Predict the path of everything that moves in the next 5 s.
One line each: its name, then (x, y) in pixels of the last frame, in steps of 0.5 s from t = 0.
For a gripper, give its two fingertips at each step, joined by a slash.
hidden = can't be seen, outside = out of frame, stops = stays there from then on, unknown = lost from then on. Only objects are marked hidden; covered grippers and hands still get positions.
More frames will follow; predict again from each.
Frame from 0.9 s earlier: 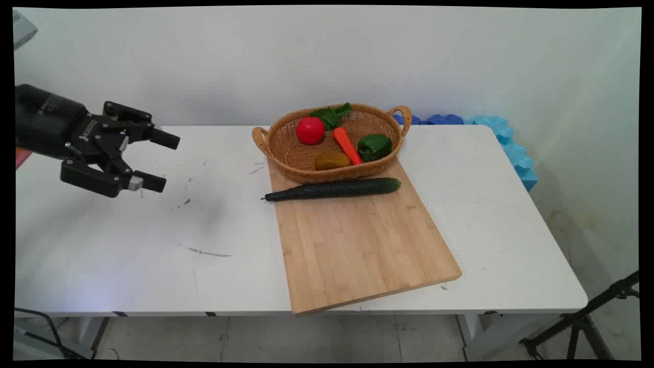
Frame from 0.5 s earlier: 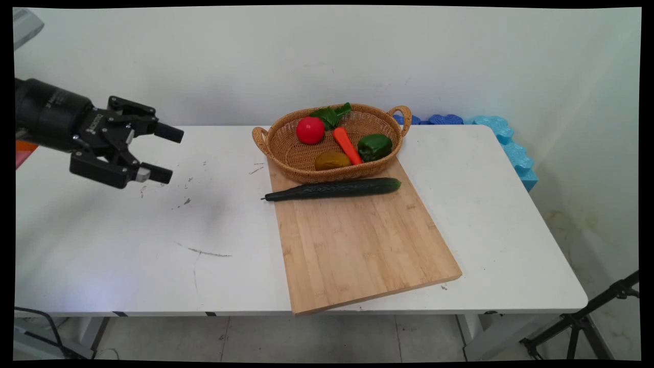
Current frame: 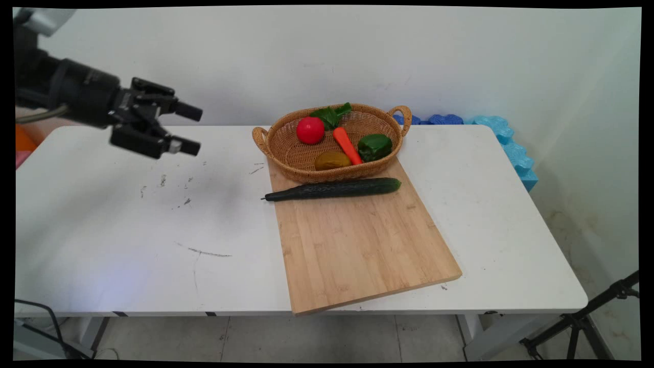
yellow-brown potato: (332, 162) (332, 162) (332, 162) (332, 162) (332, 162) (332, 162) (332, 162) (332, 161) (334, 161) (335, 149) (337, 134)
black robot gripper: (198, 149)/(201, 116) (241, 139)/(238, 108) (283, 128)/(274, 101) (312, 128)/(300, 102) (320, 141)/(308, 115) (326, 153)/(315, 128) (328, 161)/(320, 135) (330, 169)/(325, 143) (334, 167)/(330, 151) (336, 155)/(332, 141) (338, 139)/(333, 127)

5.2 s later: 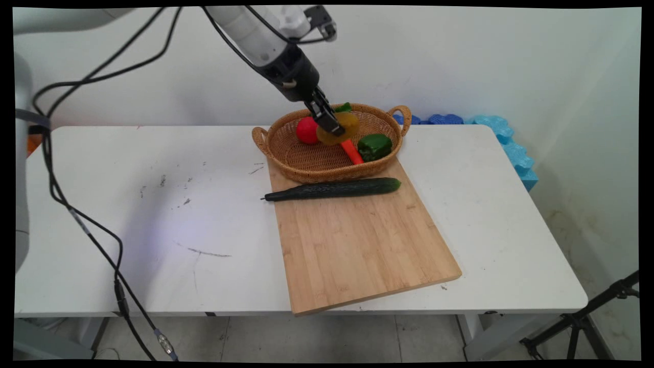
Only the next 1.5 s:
yellow-brown potato: (338, 128) (351, 143) (363, 178) (372, 202)
black robot gripper: (339, 133)/(334, 121) (352, 149)/(347, 135) (364, 183)/(359, 169) (372, 208)/(368, 192)

